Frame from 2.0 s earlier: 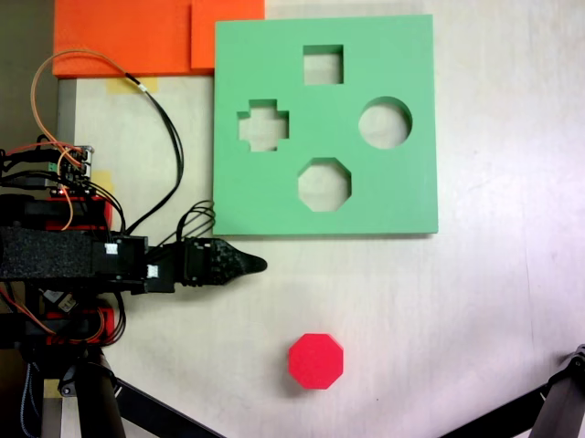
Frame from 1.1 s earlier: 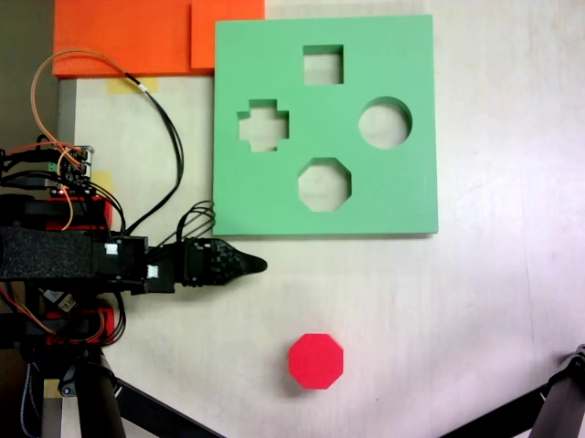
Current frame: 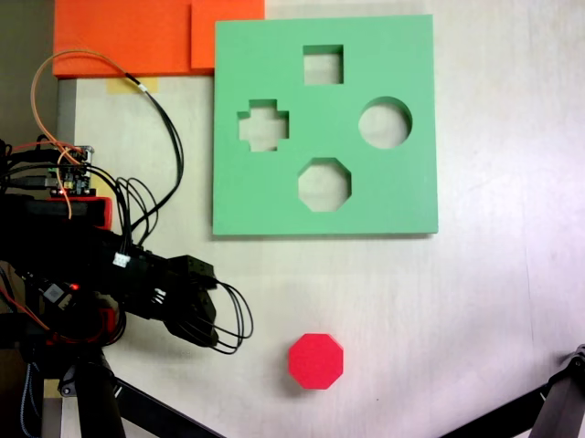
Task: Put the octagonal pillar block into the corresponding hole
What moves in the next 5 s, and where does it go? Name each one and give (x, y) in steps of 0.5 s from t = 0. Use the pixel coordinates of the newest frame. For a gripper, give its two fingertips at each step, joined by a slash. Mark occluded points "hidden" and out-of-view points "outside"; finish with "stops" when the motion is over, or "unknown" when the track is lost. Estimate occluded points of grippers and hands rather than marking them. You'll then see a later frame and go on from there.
red octagonal pillar block: (315, 360) (315, 360) (315, 360) (315, 360) (316, 361) (314, 362) (301, 347) (291, 250) (286, 197) (309, 184) (322, 178)
black robot gripper: (211, 344)/(208, 294) (256, 391)/(255, 319) (287, 402)/(288, 329) (312, 415)/(314, 335) (311, 413)/(316, 336) (310, 390)/(314, 337) (295, 371)/(301, 320) (282, 270)/(292, 220) (277, 216)/(287, 167) (299, 204)/(310, 154) (313, 198)/(323, 149)

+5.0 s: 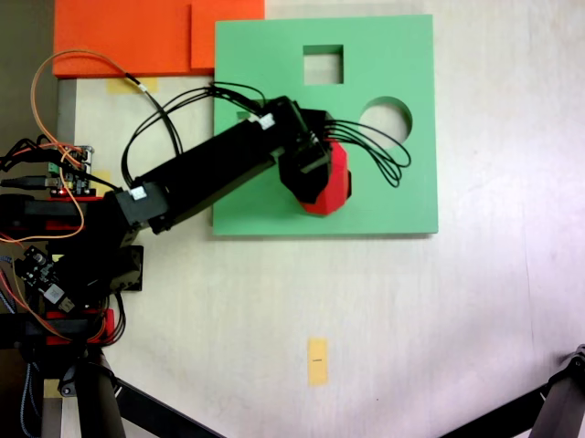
black robot gripper: (313, 198)/(323, 149) (315, 194)/(326, 146) (315, 193)/(326, 145) (320, 192)/(320, 142) (321, 191)/(318, 141) (322, 196)/(320, 143) (318, 204)/(314, 145) (297, 195)/(277, 149) (277, 185)/(240, 153) (273, 220)/(253, 204) (270, 255)/(266, 255)

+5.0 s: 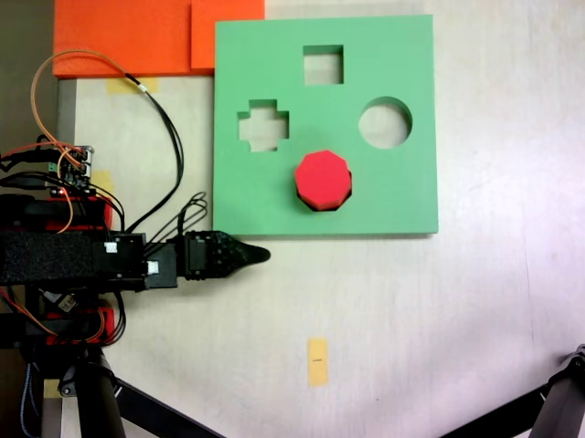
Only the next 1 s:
black robot gripper: (270, 255)/(266, 255) (267, 271)/(263, 271) (264, 287)/(261, 287)

